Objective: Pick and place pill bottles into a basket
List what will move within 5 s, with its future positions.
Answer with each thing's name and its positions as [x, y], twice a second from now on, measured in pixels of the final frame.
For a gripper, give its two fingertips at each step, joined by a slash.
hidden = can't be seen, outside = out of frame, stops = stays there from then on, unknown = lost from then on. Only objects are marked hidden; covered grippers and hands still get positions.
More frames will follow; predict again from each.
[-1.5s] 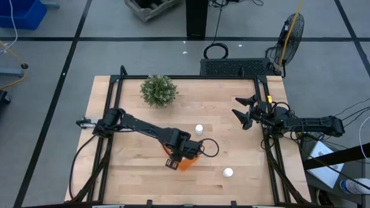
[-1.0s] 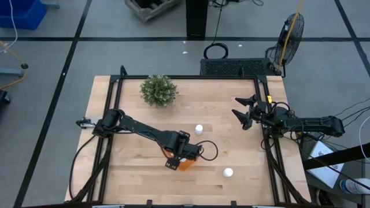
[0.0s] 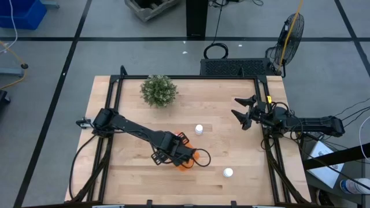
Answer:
orange basket: [181, 153] [181, 153] [181, 153] [180, 153] [179, 153] [178, 154] [177, 154] [174, 153] stops
white pill bottle: hidden hidden hidden [183, 158] [182, 158] [182, 159] [180, 159] [178, 159] stops

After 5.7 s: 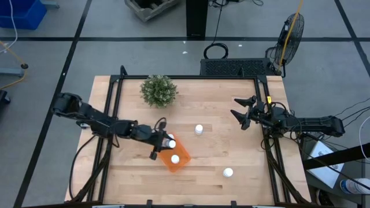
white pill bottle: [170, 144] [166, 143] [166, 145] [167, 147] [168, 148] [165, 150] [162, 152] stops
robot's left gripper: [176, 142]/[174, 149] [171, 141]/[170, 148] [169, 141]/[168, 148] [172, 145]/[172, 152] [173, 146]/[172, 153] [173, 140]/[172, 155] [173, 142]/[171, 154] [166, 126]/[166, 140] [147, 109]/[150, 121] [145, 112]/[148, 123] [146, 114]/[148, 125]
robot's right gripper: [231, 110]/[234, 100] [231, 110]/[234, 100] [231, 110]/[234, 100] [231, 110]/[234, 100] [231, 110]/[234, 100] [231, 110]/[234, 100] [231, 110]/[234, 100] [228, 108]/[233, 98] [224, 109]/[228, 98] [213, 110]/[218, 99] [202, 122]/[207, 112]

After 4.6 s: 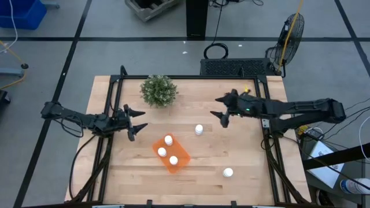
white pill bottle: [199, 129] [199, 129] [199, 129] [199, 129] [199, 129] hidden [223, 124] [223, 124] [223, 125] [223, 124] [222, 120]
robot's right gripper: [211, 111]/[215, 100] [202, 126]/[206, 115] [199, 133]/[202, 123] [196, 134]/[199, 124] [196, 133]/[199, 123] [194, 129]/[195, 126] [196, 125]/[196, 125] [215, 111]/[216, 109] [220, 119]/[226, 110] [221, 124]/[226, 116] [221, 125]/[227, 117]

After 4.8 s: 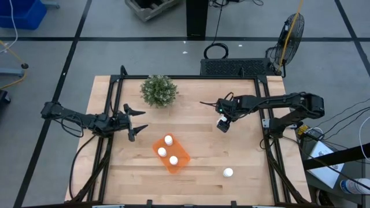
white pill bottle: [223, 121] [220, 119] [220, 119] [223, 119] [224, 120] [225, 121] [224, 120] [215, 124] [196, 127] [187, 125] [178, 124]
robot's right gripper: [221, 125]/[227, 117] [218, 123]/[223, 115] [207, 117]/[215, 112] [215, 117]/[221, 110] [227, 126]/[229, 116] [227, 128]/[229, 119] [222, 126]/[225, 117] [215, 129]/[215, 125] [194, 130]/[193, 125] [183, 127]/[182, 121] [173, 127]/[172, 121]

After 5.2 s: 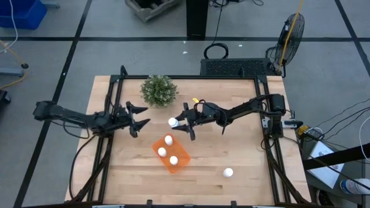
white pill bottle: [174, 123] [174, 123] [174, 125] [174, 124] [174, 124] [174, 124] [172, 125] [168, 133] [169, 140] [172, 146] [173, 149]
robot's left gripper: [148, 109]/[150, 119] [164, 113]/[165, 125] [174, 121]/[173, 132] [174, 118]/[174, 129] [177, 120]/[176, 130] [176, 120]/[176, 128] [175, 123]/[175, 130] [170, 128]/[168, 135] [172, 138]/[170, 144] [175, 143]/[173, 149] [176, 145]/[174, 151]
robot's right gripper: [172, 127]/[171, 121] [172, 127]/[171, 121] [172, 128]/[171, 122] [172, 127]/[171, 122] [172, 127]/[171, 122] [172, 127]/[171, 122] [173, 128]/[172, 122] [181, 122]/[182, 110] [194, 108]/[197, 95] stops

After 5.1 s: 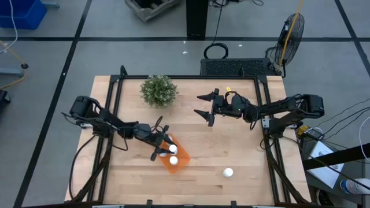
robot's left gripper: [177, 147]/[175, 153] [179, 150]/[176, 155] [180, 146]/[175, 157] [180, 141]/[175, 154] [158, 114]/[157, 128] [151, 117]/[151, 127] [150, 116]/[151, 125] [150, 115]/[151, 124] [150, 117]/[151, 126] stops
robot's right gripper: [194, 108]/[197, 96] [194, 108]/[197, 96] [194, 108]/[197, 96] [195, 109]/[198, 97] [204, 108]/[207, 95] [220, 111]/[225, 98] [227, 132]/[232, 119] [229, 154]/[236, 142] [229, 172]/[235, 160] [227, 177]/[233, 165] [225, 178]/[231, 166]

